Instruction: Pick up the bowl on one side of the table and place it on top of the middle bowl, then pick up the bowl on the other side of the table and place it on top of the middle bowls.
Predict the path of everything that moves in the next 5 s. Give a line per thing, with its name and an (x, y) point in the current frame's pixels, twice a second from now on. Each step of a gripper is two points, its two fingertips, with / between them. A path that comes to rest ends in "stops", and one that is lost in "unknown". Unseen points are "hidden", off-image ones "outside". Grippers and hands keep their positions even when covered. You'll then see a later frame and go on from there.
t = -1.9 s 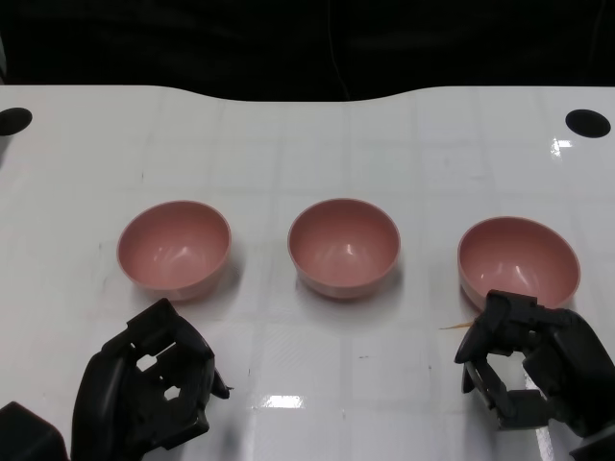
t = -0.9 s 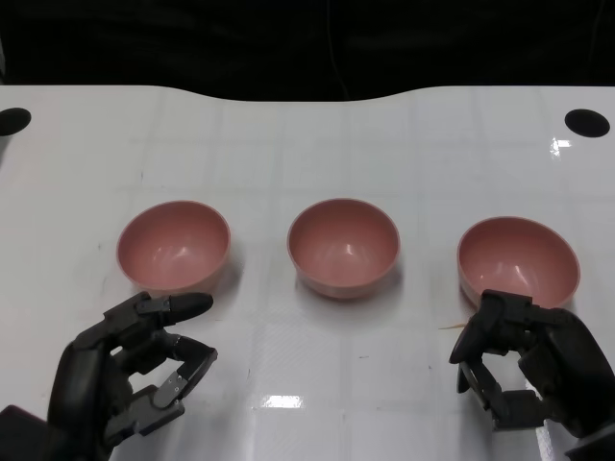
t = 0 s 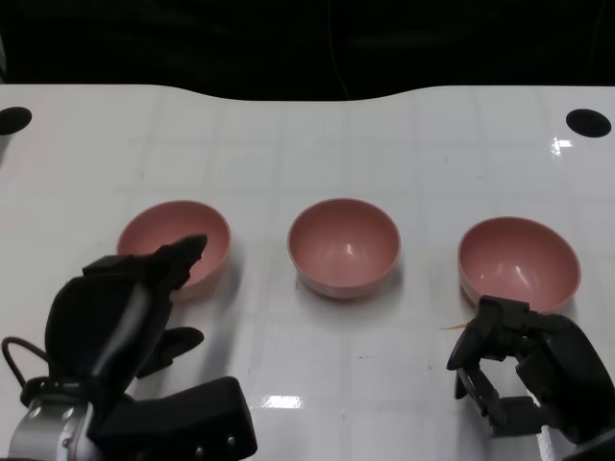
pink bowl: (174, 250) (174, 250) (163, 247) (170, 235) (194, 214) (241, 200) (300, 207) (345, 217) (338, 232) (339, 232) (335, 227)
pink bowl: (344, 248) (344, 248) (344, 248) (344, 248) (344, 248) (344, 248) (344, 248) (342, 246) (337, 240) stops
left gripper: (203, 335)/(205, 237) (199, 322)/(197, 233) (193, 318)/(189, 258) (199, 297)/(198, 252) (218, 272)/(221, 233) (255, 263)/(264, 222) (302, 268)/(318, 227) (337, 278)/(362, 233) (329, 301)/(364, 238) (340, 313)/(370, 215) (330, 333)/(356, 227)

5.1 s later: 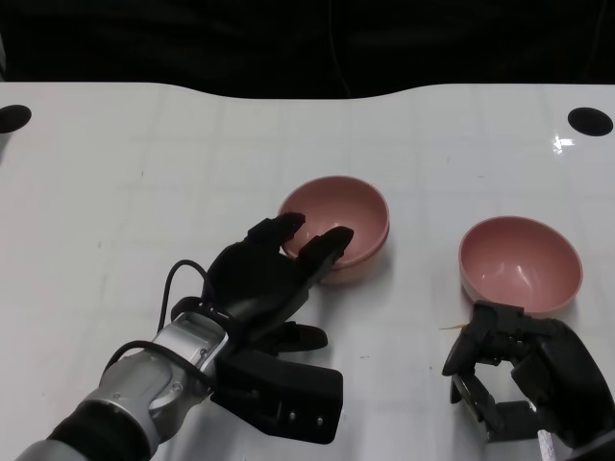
pink bowl: (518, 268) (518, 268) (518, 268) (518, 268) (518, 268) (518, 268) (518, 268) (518, 268) (509, 263) (497, 204) (418, 166)
left gripper: (327, 338)/(353, 231) (327, 313)/(352, 200) (284, 343)/(301, 260) (242, 372)/(251, 320) (204, 401)/(201, 372) (201, 408)/(196, 379) (204, 417)/(200, 385) (210, 418)/(208, 387) (213, 420)/(211, 387) stops
right gripper: (454, 402)/(444, 374) (454, 401)/(444, 374) (455, 396)/(444, 367) (456, 390)/(445, 361) (459, 373)/(443, 345) (482, 332)/(454, 253) (506, 339)/(477, 244) (510, 344)/(478, 265) (499, 326)/(482, 278) (483, 270)/(475, 236) (415, 233)/(405, 198)

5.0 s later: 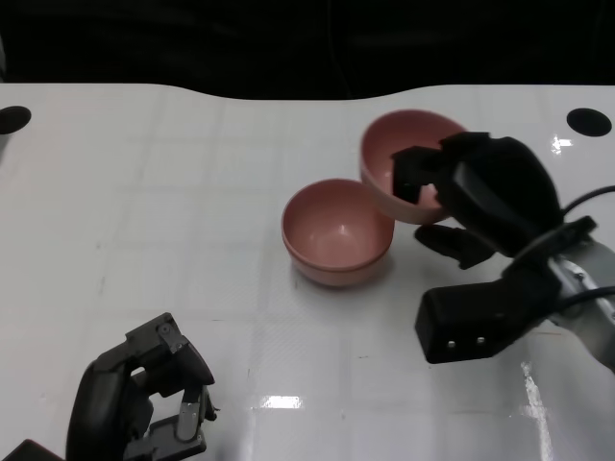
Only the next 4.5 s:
pink bowl: (418, 166) (371, 187) (347, 215) (338, 217) stops
right gripper: (415, 233)/(405, 198) (376, 249)/(362, 212) (358, 268)/(338, 231) (348, 267)/(317, 225) (345, 275)/(309, 207) (354, 281)/(316, 203) (360, 318)/(319, 235) (394, 336)/(362, 240) (435, 363)/(406, 299) (458, 368)/(426, 359)

